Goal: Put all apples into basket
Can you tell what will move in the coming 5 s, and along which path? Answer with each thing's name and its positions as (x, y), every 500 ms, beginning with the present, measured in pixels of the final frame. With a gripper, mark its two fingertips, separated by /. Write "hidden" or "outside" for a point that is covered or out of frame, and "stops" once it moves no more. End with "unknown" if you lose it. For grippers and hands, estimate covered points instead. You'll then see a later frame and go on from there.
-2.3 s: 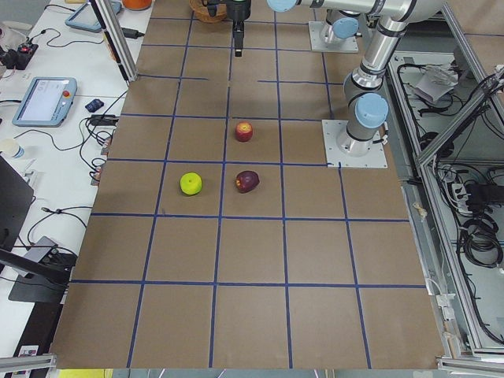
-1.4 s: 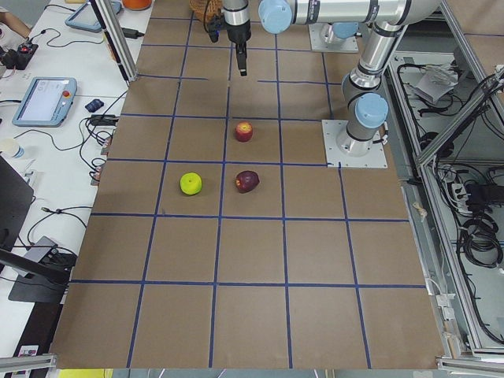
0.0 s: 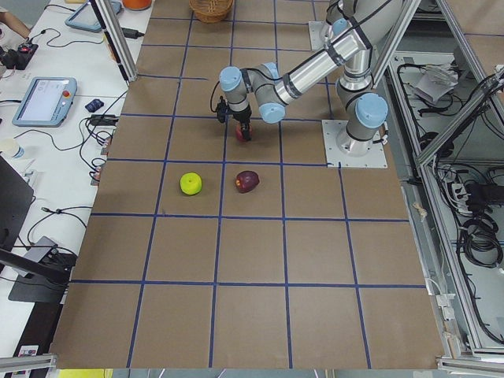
red-yellow apple: (244, 132) (240, 127) (237, 121) (230, 103) (224, 84) (221, 76) stops
robot's left gripper: (249, 139)/(248, 123) (243, 136)/(242, 123) (234, 103)/(231, 90) (229, 78)/(226, 66) (224, 81)/(222, 66) (211, 94)/(210, 78) (224, 143)/(224, 126) (242, 176)/(238, 157) (245, 183)/(241, 165) (249, 188)/(245, 169) (254, 188)/(249, 170)
robot's right gripper: outside outside outside outside outside (234, 6)/outside (224, 32)/(229, 23) (221, 60)/(226, 50) (220, 72)/(226, 61) (219, 76)/(224, 66) (218, 81)/(223, 71)

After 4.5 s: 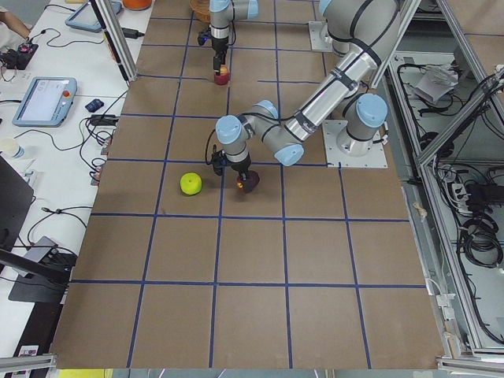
dark red apple: (247, 181) (248, 180) (249, 179) (245, 159) (236, 121) (226, 83) (224, 73) stops
robot's left gripper: (249, 188)/(245, 169) (254, 188)/(250, 170) (256, 189)/(252, 171) (252, 181)/(250, 162) (238, 134)/(236, 116) (228, 84)/(228, 68) (227, 80)/(229, 66) (221, 77)/(224, 62) (223, 78)/(224, 63) (236, 77)/(231, 64) (233, 78)/(227, 64)
robot's right gripper: (219, 76)/(224, 66) (218, 81)/(223, 71) (220, 83)/(224, 74) (216, 59)/(221, 50) (210, 12)/(215, 3) outside outside outside outside outside (213, 2)/outside

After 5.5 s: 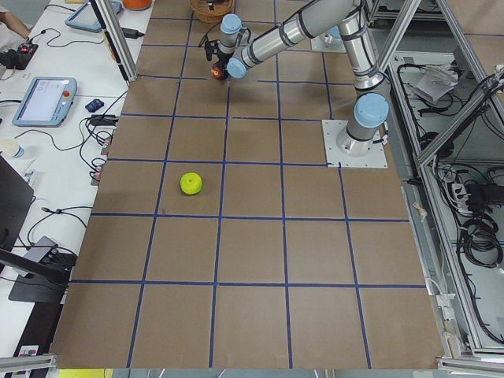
green apple: (191, 183) (191, 183) (191, 183) (191, 183) (191, 183) (191, 183) (191, 183) (191, 183) (196, 176) (200, 164) (204, 129)
robot's left gripper: (223, 78)/(221, 63) (231, 85)/(229, 70) (238, 85)/(235, 70) (233, 97)/(230, 81) (215, 125)/(215, 108) (183, 150)/(187, 132) (179, 183)/(183, 165) (186, 193)/(189, 175) (194, 192)/(197, 174) (200, 171)/(201, 153) (204, 141)/(204, 123)
robot's right gripper: (213, 11)/(216, 3) (213, 12)/(216, 3) (212, 12)/(215, 4) (211, 17)/(216, 8) (210, 36)/(218, 28) (209, 53)/(219, 45) (209, 65)/(219, 57) (215, 72)/(224, 64) (216, 74)/(226, 66) (218, 78)/(227, 70) (219, 78)/(227, 70)

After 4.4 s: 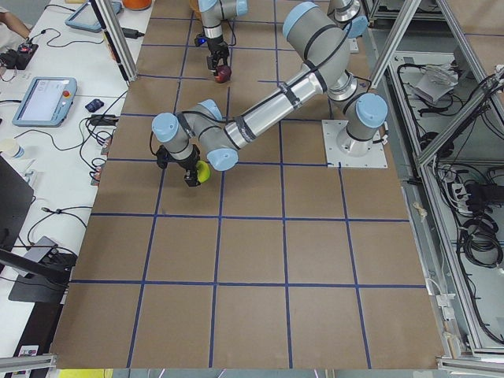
green apple: (199, 172) (203, 137) (207, 104) (210, 90) (214, 76) (217, 67) stops
robot's left gripper: (199, 179)/(201, 161) (203, 147)/(204, 129) (206, 117)/(204, 99) (206, 86)/(204, 71) (216, 73)/(212, 59) (219, 76)/(216, 63) (219, 75)/(215, 61) (211, 68)/(206, 52) (214, 66)/(211, 48) (233, 57)/(230, 40) (241, 50)/(237, 34)
robot's right gripper: (218, 77)/(227, 69) (219, 79)/(227, 71) (216, 69)/(224, 61) (207, 26)/(215, 20) outside outside (215, 3)/outside (215, 3)/outside outside (210, 2)/outside (209, 34)/(214, 24)

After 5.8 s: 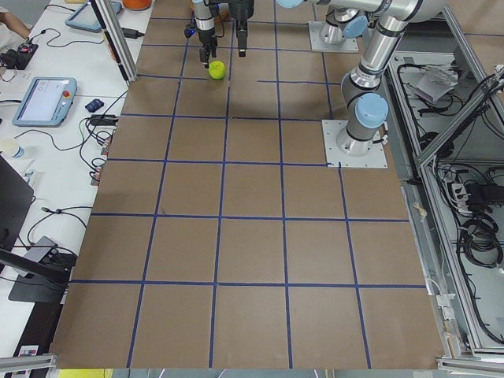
robot's right gripper: (208, 68)/(215, 58) (213, 75)/(220, 64) (216, 79)/(222, 69) (211, 68)/(217, 59) (204, 18)/(211, 9) outside (212, 6)/outside (214, 10)/(218, 2) (213, 8)/outside outside outside

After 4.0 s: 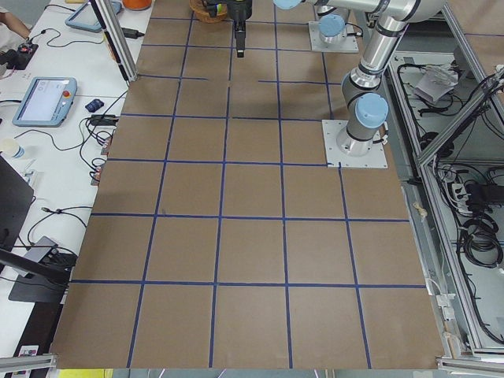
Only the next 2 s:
robot's right gripper: (213, 9)/outside outside outside outside outside

